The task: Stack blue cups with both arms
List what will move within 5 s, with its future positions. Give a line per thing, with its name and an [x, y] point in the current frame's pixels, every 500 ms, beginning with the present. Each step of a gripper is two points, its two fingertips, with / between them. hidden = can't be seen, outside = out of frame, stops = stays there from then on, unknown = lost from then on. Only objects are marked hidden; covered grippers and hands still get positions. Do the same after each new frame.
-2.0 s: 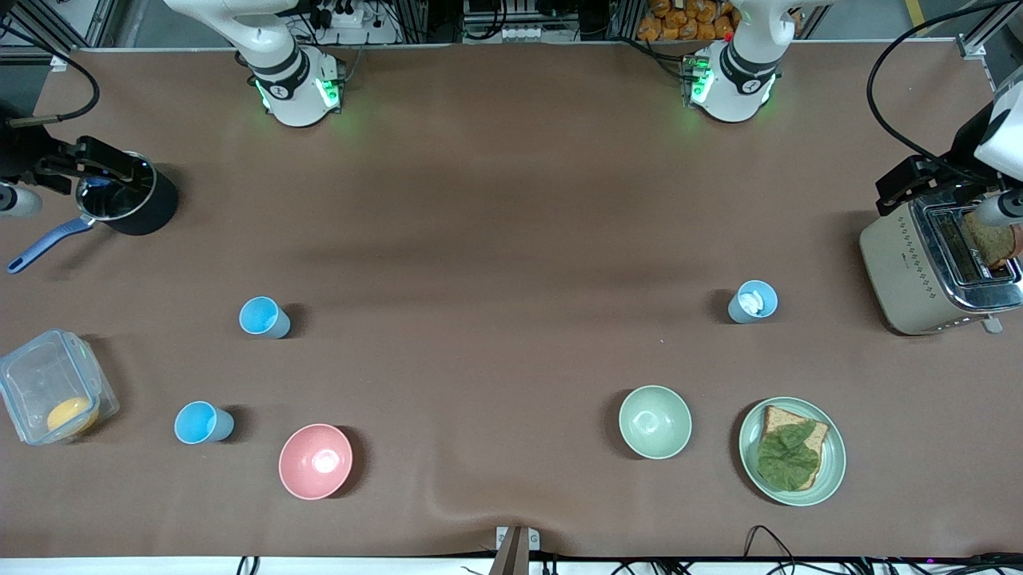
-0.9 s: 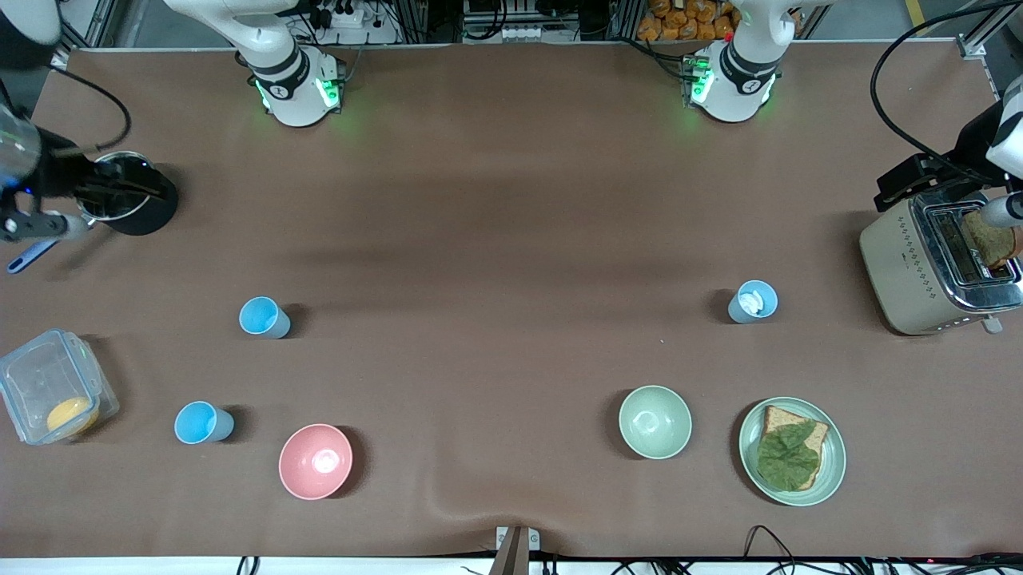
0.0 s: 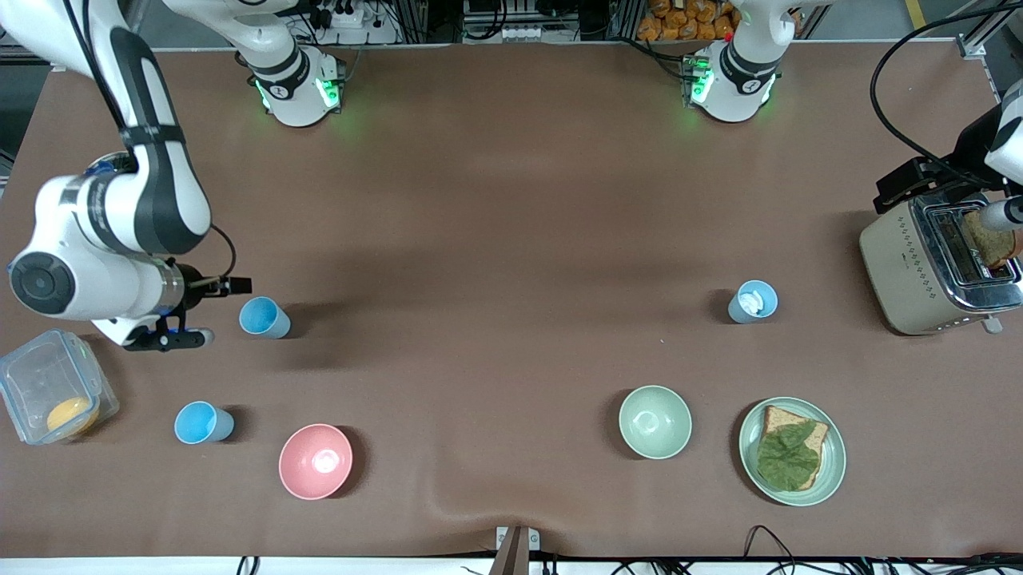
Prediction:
blue cup: [264, 318] [264, 318] [264, 318] [264, 318] [261, 317] [259, 315] [254, 313] [256, 313] [262, 313] [290, 303] [348, 255]
light blue cup with white contents: [753, 302] [753, 302] [753, 302] [753, 302] [753, 302] [753, 302] [754, 300] [707, 291] [599, 276] [528, 266] [504, 264]
robot's left gripper: [879, 208]/[946, 199] [877, 211]/[943, 201] [858, 220]/[923, 212] [836, 246]/[896, 239] [780, 285]/[827, 278] [764, 293]/[805, 286] [762, 297]/[785, 293] [747, 300]/[749, 299] [627, 282]/[629, 282] [525, 255]/[527, 254] [510, 261]/[516, 257]
robot's right gripper: [200, 289]/[247, 286] [211, 307]/[256, 306] [218, 315]/[261, 314] [236, 317]/[258, 317] [245, 315]/[247, 315] [243, 314]/[245, 314] [239, 312]/[241, 312] [239, 312]/[241, 312] [246, 311]/[248, 312] [271, 304]/[273, 305] [330, 249]/[332, 249]

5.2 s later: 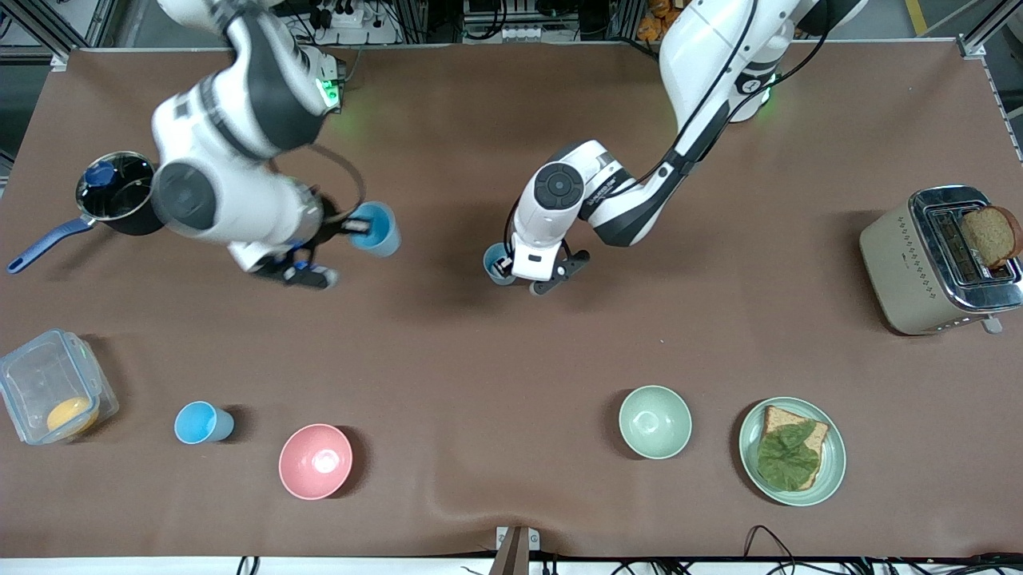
blue cup: [374, 228] [440, 212] [484, 231] [502, 242] [501, 247] stops
robot's left gripper: [509, 272]/[526, 261] [587, 282]/[629, 255] [767, 259]/[828, 245] [861, 240]/[928, 228] [863, 229]/[929, 218] stops
robot's right gripper: [359, 224]/[362, 225] [418, 204]/[420, 205] [470, 228]/[472, 228] [486, 235]/[488, 235] [483, 239]/[496, 241] [353, 265]/[399, 267] [166, 226]/[221, 228] [105, 197]/[168, 195] [99, 202]/[163, 198] stops

